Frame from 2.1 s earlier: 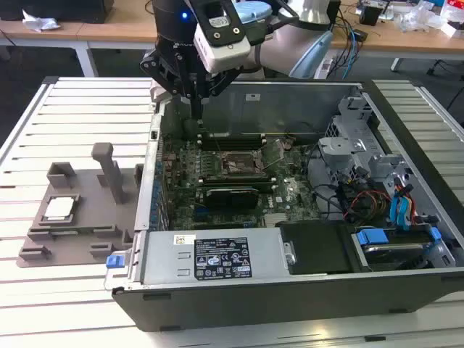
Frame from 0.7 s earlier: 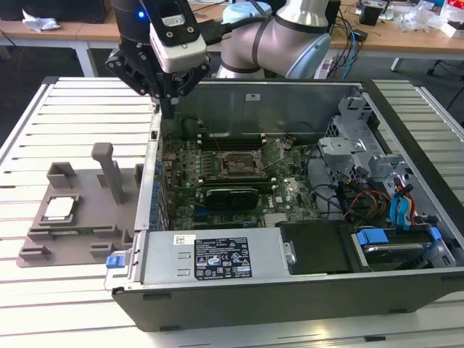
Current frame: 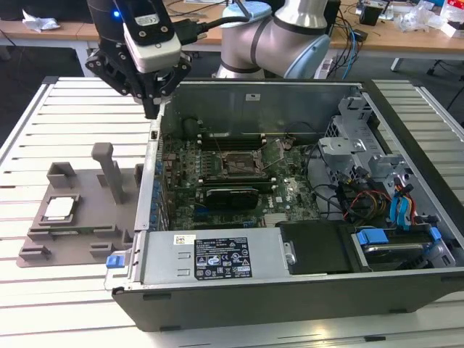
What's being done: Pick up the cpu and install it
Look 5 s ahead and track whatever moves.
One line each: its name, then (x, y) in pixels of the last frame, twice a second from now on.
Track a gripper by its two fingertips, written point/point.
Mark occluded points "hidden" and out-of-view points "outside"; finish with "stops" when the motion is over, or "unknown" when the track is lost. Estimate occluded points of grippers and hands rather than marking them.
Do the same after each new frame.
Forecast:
gripper: (155, 117)/(154, 117) (145, 117)/(145, 117) (136, 118)/(135, 118) (130, 118)/(130, 118) (124, 118)/(124, 118) (115, 118)/(115, 118) (76, 118)/(75, 118) (59, 119)/(58, 119) (46, 119)/(45, 119) (41, 119)/(40, 119) (41, 119)/(40, 119)

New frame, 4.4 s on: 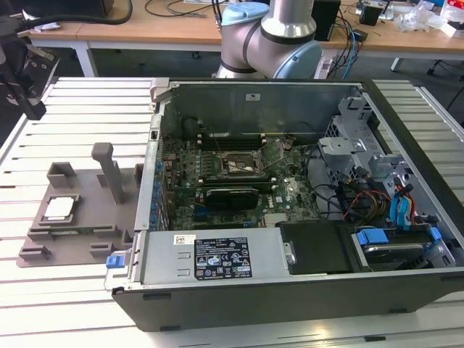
gripper: (41, 119)/(41, 119) (41, 119)/(40, 119) (40, 119)/(40, 119) (47, 119)/(33, 119) (55, 118)/(23, 117) (59, 117)/(17, 116) (59, 119)/(17, 118) (58, 120)/(17, 120) (59, 121)/(17, 121) stops

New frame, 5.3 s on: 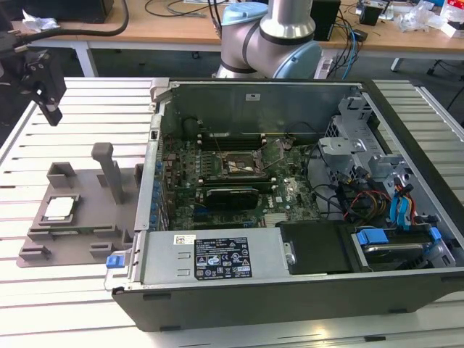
gripper: (57, 124)/(16, 124) (57, 125)/(16, 124) (56, 126)/(15, 125) (56, 128)/(15, 127) (56, 128)/(16, 128) (56, 129)/(16, 129) (56, 131)/(15, 130) (56, 132)/(16, 131) (56, 134)/(16, 133) stops

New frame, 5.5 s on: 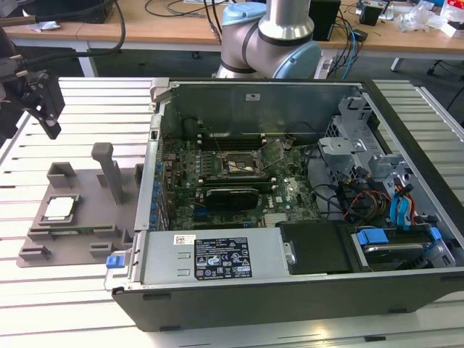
gripper: (56, 138)/(17, 137) (57, 139)/(18, 139) (58, 141)/(19, 140) (58, 143)/(20, 142) (59, 144)/(20, 144) (60, 146)/(21, 145) (60, 148)/(22, 147) (61, 149)/(23, 148) (61, 150)/(24, 149) stops

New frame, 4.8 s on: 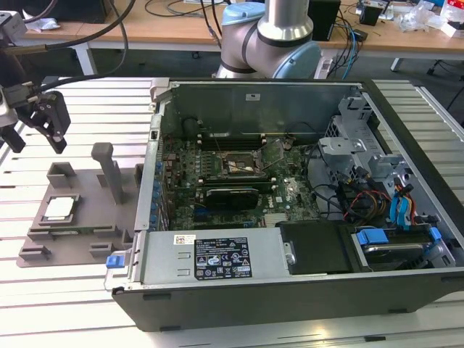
gripper: (62, 152)/(25, 151) (63, 153)/(25, 152) (63, 153)/(26, 152) (63, 153)/(26, 152) (63, 154)/(26, 153) (61, 163)/(25, 163) (62, 164)/(25, 163) stops

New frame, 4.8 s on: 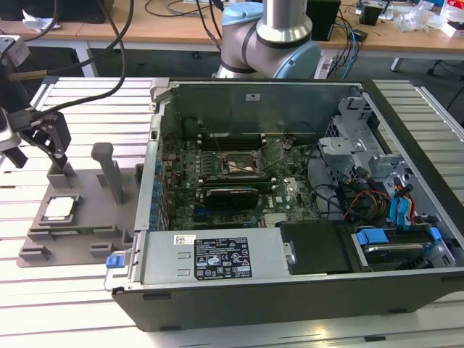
gripper: (63, 167)/(27, 166) (64, 167)/(27, 167) (64, 168)/(28, 168) (64, 169)/(29, 168) (65, 169)/(29, 169) (65, 170)/(29, 170) (66, 171)/(30, 171) (66, 172)/(31, 171) (67, 174)/(32, 173) (68, 175)/(33, 175) (68, 178)/(34, 177)

